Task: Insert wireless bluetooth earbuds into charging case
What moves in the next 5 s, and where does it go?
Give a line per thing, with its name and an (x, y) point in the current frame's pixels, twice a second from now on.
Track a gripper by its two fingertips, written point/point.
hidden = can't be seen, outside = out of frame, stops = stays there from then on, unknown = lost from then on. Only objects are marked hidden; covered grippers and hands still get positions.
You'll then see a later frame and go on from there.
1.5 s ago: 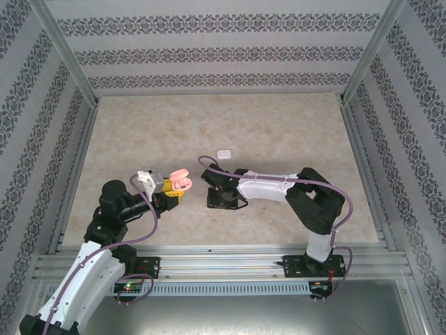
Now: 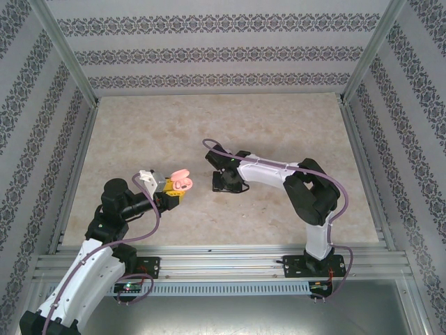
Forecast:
pink earbud charging case: (181, 180) (181, 180) (183, 182) (186, 180) (193, 177) (198, 175) stops
robot's left gripper: (181, 184)/(184, 190) (181, 185)/(184, 190) (182, 186)/(185, 192) (185, 186)/(188, 191) (194, 181)/(196, 187) (197, 180)/(200, 185) stops
robot's right gripper: (216, 187)/(225, 188) (218, 188)/(225, 189) (221, 188)/(225, 188) (223, 179)/(227, 178) (226, 175)/(229, 175) (213, 177)/(216, 176) (203, 174)/(207, 172) (202, 176)/(206, 174) (201, 178)/(207, 175) (197, 180)/(206, 175) (206, 169)/(216, 164)

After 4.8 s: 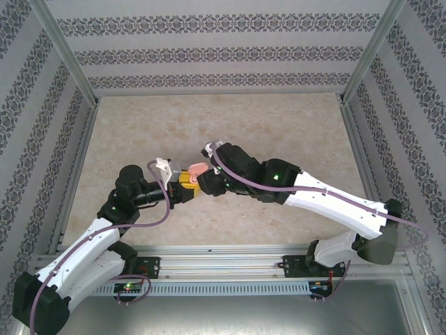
pink earbud charging case: (199, 173) (202, 175) (203, 175) (203, 173) (202, 169) (211, 168) (217, 176) (217, 179) stops
robot's left gripper: (198, 178)/(201, 184) (201, 179)/(203, 185) (203, 178)/(204, 184) (203, 174)/(204, 179) (203, 169)/(205, 175) (198, 167)/(203, 180) (189, 170)/(197, 183) (182, 172)/(192, 183) (182, 172)/(191, 182) (179, 170)/(190, 182) (159, 152)/(182, 165)
robot's right gripper: (199, 178)/(208, 173) (213, 152)/(224, 151) (202, 162)/(213, 163) (202, 166)/(212, 170) (197, 167)/(200, 170) (202, 166)/(205, 170) (214, 168)/(218, 172) (207, 180)/(211, 184) (207, 178)/(212, 182) (220, 176)/(233, 181) (261, 158)/(286, 161)

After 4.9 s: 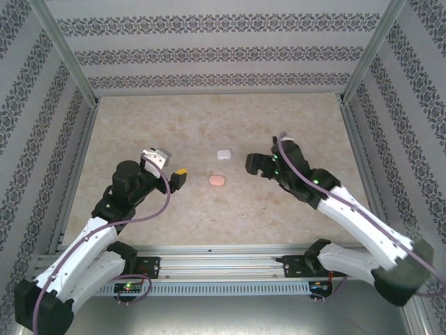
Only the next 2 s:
robot's left gripper: (166, 155)/(185, 168) (136, 157)/(161, 160) (134, 165)/(158, 167) (137, 155)/(161, 157) (136, 152)/(160, 153)
robot's right gripper: (248, 158)/(272, 161) (290, 169)/(316, 172) (288, 157)/(313, 159) (292, 153)/(316, 154) (289, 149)/(312, 150)

